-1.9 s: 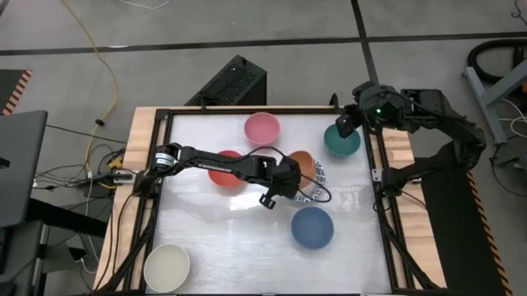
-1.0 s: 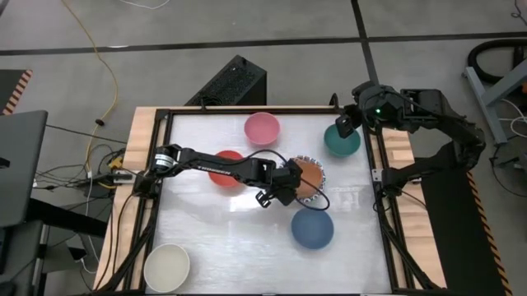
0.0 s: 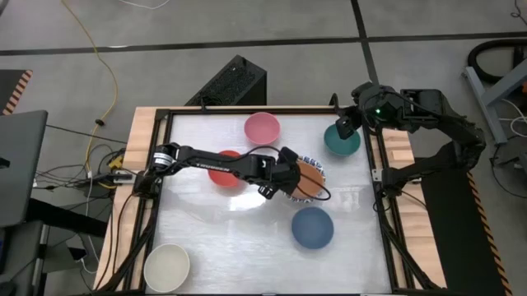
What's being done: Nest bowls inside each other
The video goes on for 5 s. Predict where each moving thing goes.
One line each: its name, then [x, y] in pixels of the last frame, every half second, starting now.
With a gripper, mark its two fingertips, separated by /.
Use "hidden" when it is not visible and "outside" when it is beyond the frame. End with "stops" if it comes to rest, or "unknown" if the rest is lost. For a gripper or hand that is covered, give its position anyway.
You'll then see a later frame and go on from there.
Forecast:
robot's left gripper: [290, 168]/[284, 176] [290, 167]/[286, 178] [289, 204]/[288, 204] [296, 205]/[296, 205] [297, 199]/[297, 199] [299, 191]/[299, 191] [294, 199]/[294, 199] [285, 154]/[285, 154] [263, 123]/[263, 130] [266, 136]/[266, 146] [269, 135]/[269, 145]

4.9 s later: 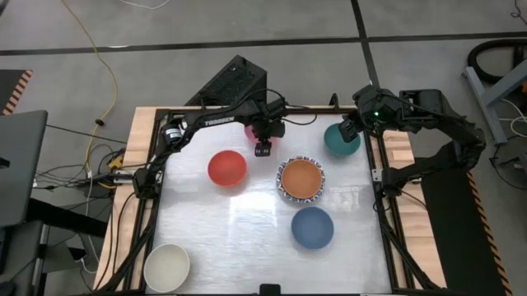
pink bowl: [262, 129] [264, 129] [266, 129] [268, 126] [293, 140] [301, 155] [302, 168] [301, 175] stops
robot's left gripper: [269, 137]/[268, 147] [269, 136]/[269, 145] [268, 146]/[268, 146] [272, 141]/[272, 141] [291, 156]/[291, 156] [299, 186]/[299, 186] [298, 188]/[298, 188] [293, 191]/[293, 191] [294, 188]/[291, 193] [295, 174]/[289, 184] [278, 167]/[274, 177]
robot's right gripper: [342, 117]/[348, 113] [342, 117]/[348, 113] [342, 117]/[348, 113] [346, 112]/[352, 108] [358, 106]/[363, 102] [358, 108]/[364, 104] [358, 108]/[364, 104] [359, 110]/[365, 106] [359, 112]/[365, 108] [358, 120]/[364, 116] [349, 139]/[355, 134]

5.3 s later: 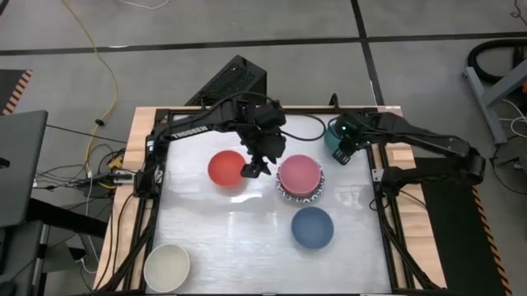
teal bowl: [342, 140] [342, 140] [346, 139] [342, 135] [336, 134] [318, 160] [308, 158] [306, 160] [305, 163] [305, 161] [306, 157]
robot's left gripper: [276, 164]/[271, 173] [273, 161]/[269, 171] [272, 157]/[267, 168] [270, 159]/[265, 169] [272, 160]/[265, 170] [282, 157]/[275, 167] [290, 155]/[281, 165] [292, 155]/[284, 163] [294, 160]/[286, 167] [286, 166]/[285, 167] [287, 165]/[286, 166]
robot's right gripper: [339, 146]/[343, 141] [336, 157]/[339, 150] [336, 158]/[338, 154] [333, 149]/[333, 149] [333, 156]/[333, 156] [325, 183]/[325, 183] [316, 181]/[316, 181] [316, 182]/[316, 182] [315, 185]/[315, 185] [315, 186]/[315, 185] [309, 185]/[307, 179]

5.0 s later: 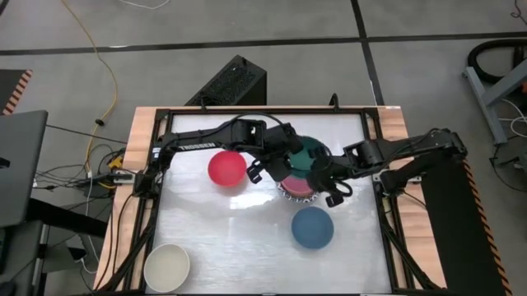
teal bowl: [306, 157] [306, 157] [306, 158] [302, 169] stops
robot's left gripper: [287, 165]/[286, 166] [285, 164]/[284, 164] [291, 176]/[291, 176] [289, 182]/[289, 182] [289, 182]/[288, 183] [290, 176]/[285, 183] [285, 165]/[282, 173] [253, 158]/[251, 163] [234, 157]/[234, 162] [223, 158]/[224, 163] [225, 157]/[225, 164]
robot's right gripper: [309, 185]/[307, 179] [317, 172]/[316, 163] [335, 151]/[336, 142] [337, 152]/[338, 143] [337, 152]/[338, 143] [337, 152]/[338, 143] [338, 153]/[339, 144] [341, 154]/[343, 146] [330, 175]/[331, 168] [335, 211]/[339, 205] [324, 218]/[329, 213]

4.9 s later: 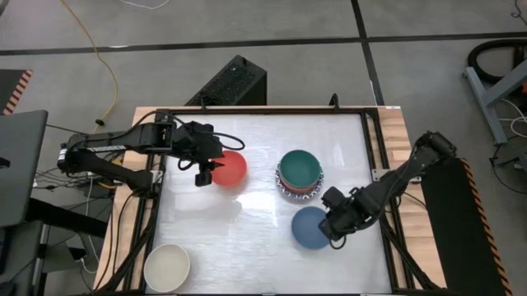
blue bowl: [312, 228] [312, 228] [311, 228] [311, 225] [308, 221] [302, 194] [296, 167] [292, 149] [289, 148] [286, 149] [283, 149]
robot's left gripper: [225, 157]/[225, 164] [225, 161]/[225, 169] [225, 160]/[224, 168] [225, 155]/[225, 163] [226, 154]/[226, 162] [238, 152]/[236, 160] [250, 146]/[247, 151] [266, 143]/[261, 144] [272, 146]/[267, 148] [269, 150]/[264, 151] [266, 152]/[261, 153]
robot's right gripper: [330, 216]/[335, 211] [322, 213]/[327, 208] [322, 216]/[326, 211] [323, 216]/[325, 213] [315, 213]/[315, 213] [310, 172]/[310, 172] [311, 141]/[311, 141] [304, 137]/[304, 137] [301, 134]/[301, 134] [297, 136]/[297, 136] [293, 140]/[293, 140]

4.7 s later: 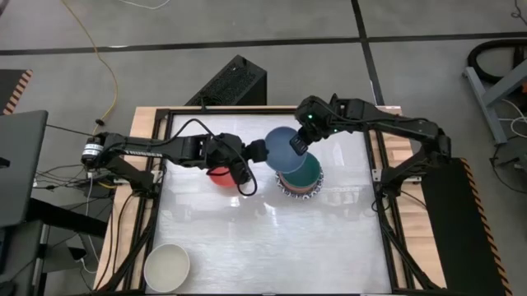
blue bowl: [286, 150] [281, 148] [277, 147] [274, 146] [280, 150] [297, 154] [303, 159] [301, 158] [301, 164] stops
robot's left gripper: [268, 150]/[263, 151] [263, 154]/[261, 154] [260, 153]/[259, 153] [257, 151]/[257, 151] [265, 163]/[265, 163] [281, 165]/[281, 165] [286, 168]/[286, 168] [284, 169]/[284, 169] [285, 171]/[285, 171] [285, 172]/[284, 173] [296, 165]/[290, 171]
robot's right gripper: [295, 138]/[295, 138] [292, 141]/[292, 141] [288, 141]/[290, 138] [289, 129]/[294, 123] [330, 130]/[334, 125] [339, 121]/[343, 116] stops

